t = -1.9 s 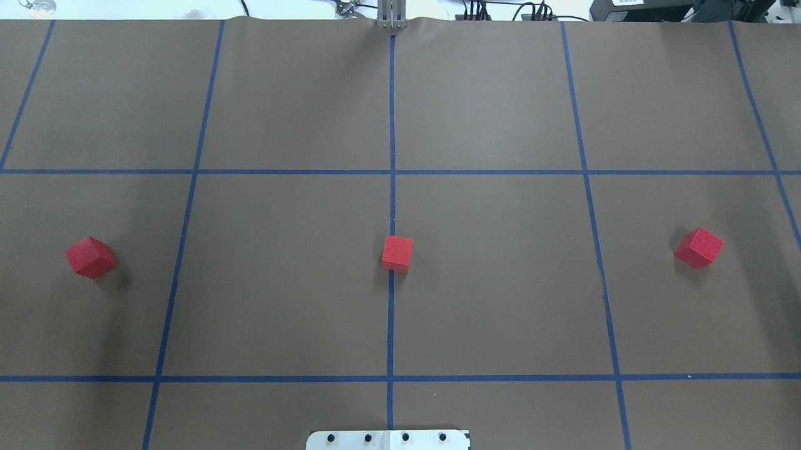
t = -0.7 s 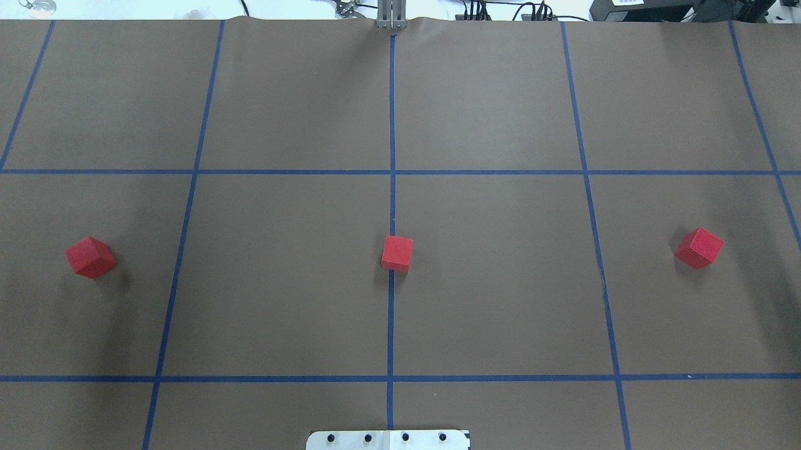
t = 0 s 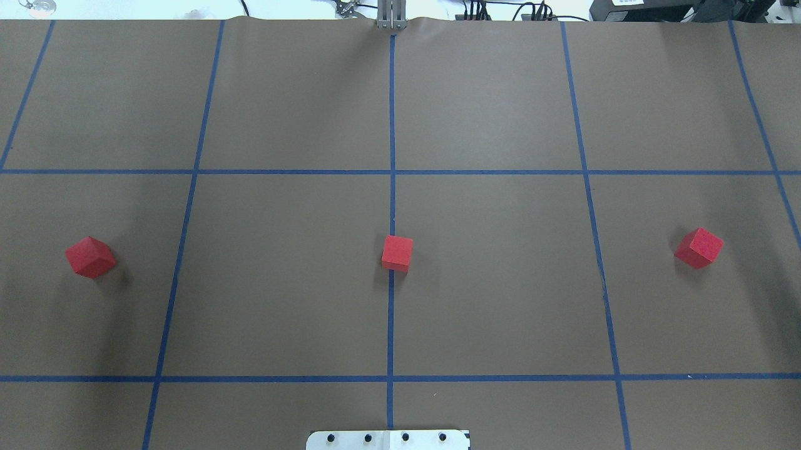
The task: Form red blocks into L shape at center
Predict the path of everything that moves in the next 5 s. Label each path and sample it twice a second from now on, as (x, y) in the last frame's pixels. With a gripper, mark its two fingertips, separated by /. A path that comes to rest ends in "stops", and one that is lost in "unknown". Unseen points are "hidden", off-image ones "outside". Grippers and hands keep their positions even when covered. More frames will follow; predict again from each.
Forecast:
red cube: (698, 248) (698, 248) (698, 248) (698, 248) (698, 248) (698, 248) (698, 248) (698, 248) (698, 249) (685, 241) (622, 239)
robot's right gripper: outside outside (783, 202)/outside (710, 203)/(754, 222) (683, 221)/(726, 246) (693, 235)/(737, 260) (687, 243)/(731, 268) (681, 244)/(725, 268) (683, 242)/(723, 264) (674, 239)/(698, 252) (622, 219)/(647, 231)

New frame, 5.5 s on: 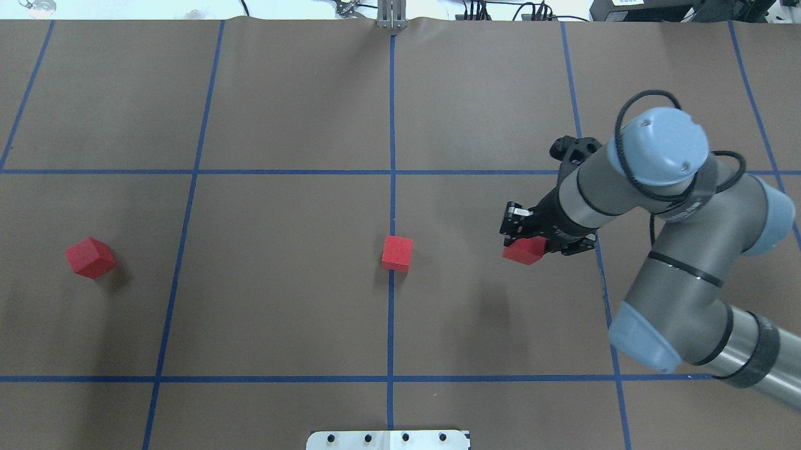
red cube: (526, 246) (454, 274) (390, 298) (389, 290) (391, 281) (393, 275) stops
robot's right gripper: (509, 242)/(537, 251) (409, 281)/(439, 286) (375, 300)/(404, 303) (377, 290)/(404, 293) (379, 281)/(406, 284) (381, 277)/(408, 278) stops

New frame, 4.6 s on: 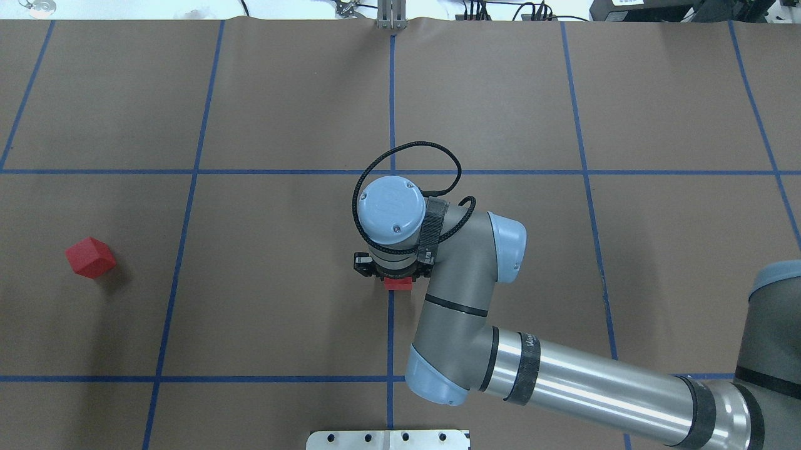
robot's right gripper: (386, 277)/(413, 278) (386, 278)/(413, 278) (385, 278)/(411, 278) (384, 278)/(410, 278) (384, 278)/(410, 277) (385, 277)/(411, 277) (385, 276)/(411, 276) (382, 275)/(416, 275) (375, 273)/(421, 273) (378, 267)/(425, 268) (401, 246)/(450, 248)

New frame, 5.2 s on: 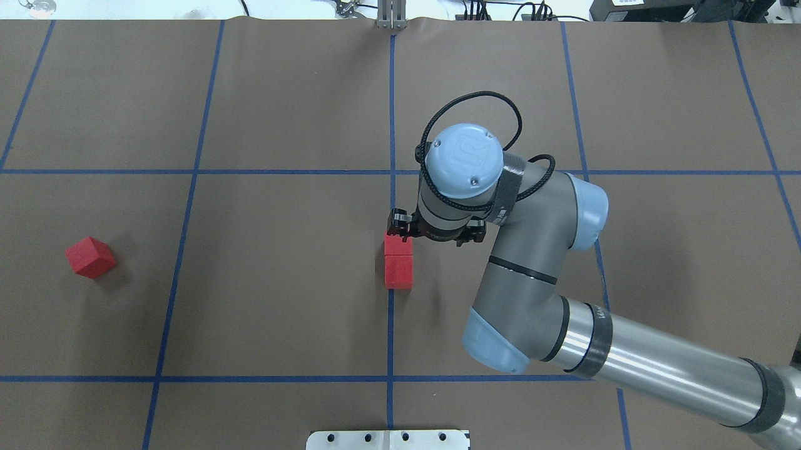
red cube: (90, 257) (90, 257) (90, 257) (90, 257) (90, 257) (90, 257) (94, 255) (143, 232) (235, 215) (318, 217) (351, 218)
robot's left gripper: outside/(13, 188) (26, 251)/(71, 222) (45, 267)/(92, 241) (58, 265)/(103, 240) (62, 263)/(107, 239) (70, 266)/(115, 243) (80, 265)/(113, 248) (119, 242)/(145, 228) (237, 228)/(259, 207) (329, 227)/(343, 204) (347, 229)/(356, 205)
robot's right gripper: (424, 225)/(474, 230) (468, 208)/(519, 216) (476, 210)/(526, 217) (475, 210)/(525, 217) (475, 209)/(525, 217) (476, 209)/(526, 217) (477, 210)/(527, 218) (484, 204)/(534, 212) (516, 192)/(566, 201) (555, 187)/(605, 195) (582, 187)/(632, 196)

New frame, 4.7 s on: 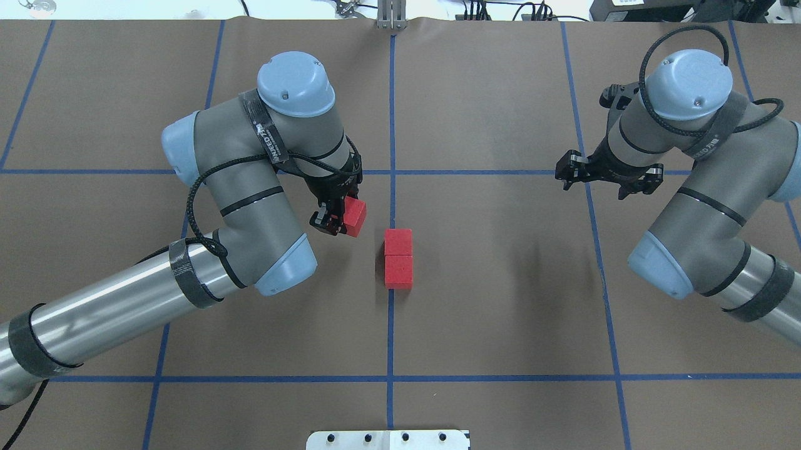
red cube: (349, 216) (352, 220) (355, 224) (361, 235) (365, 242) (368, 246) stops
robot's left gripper: (342, 229)/(354, 205) (349, 229)/(354, 204) (356, 236)/(357, 211) (364, 247)/(363, 222) (367, 254)/(366, 229) (370, 261)/(369, 236) stops
robot's right gripper: (567, 187)/(617, 195) (589, 187)/(638, 196) (594, 188)/(644, 197) stops

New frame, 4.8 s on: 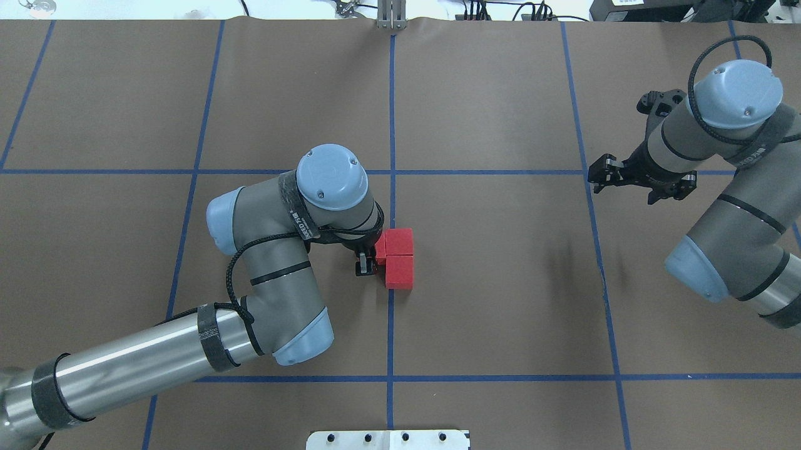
robot's left gripper: (373, 262)/(372, 236) (373, 261)/(372, 236) (373, 260)/(373, 235) (373, 260)/(372, 235) (375, 260)/(374, 234) (375, 260)/(374, 234) (375, 267)/(374, 226) (378, 267)/(377, 223) (377, 267)/(376, 221) (356, 279)/(363, 230) (257, 284)/(288, 237)
robot's right gripper: (598, 190)/(647, 200) (598, 190)/(647, 200) (598, 190)/(647, 200) (597, 190)/(647, 199) (597, 190)/(647, 199) (597, 190)/(646, 199) (597, 190)/(646, 199) (596, 190)/(646, 199) (596, 190)/(645, 199) (598, 187)/(648, 197) (633, 169)/(683, 182)

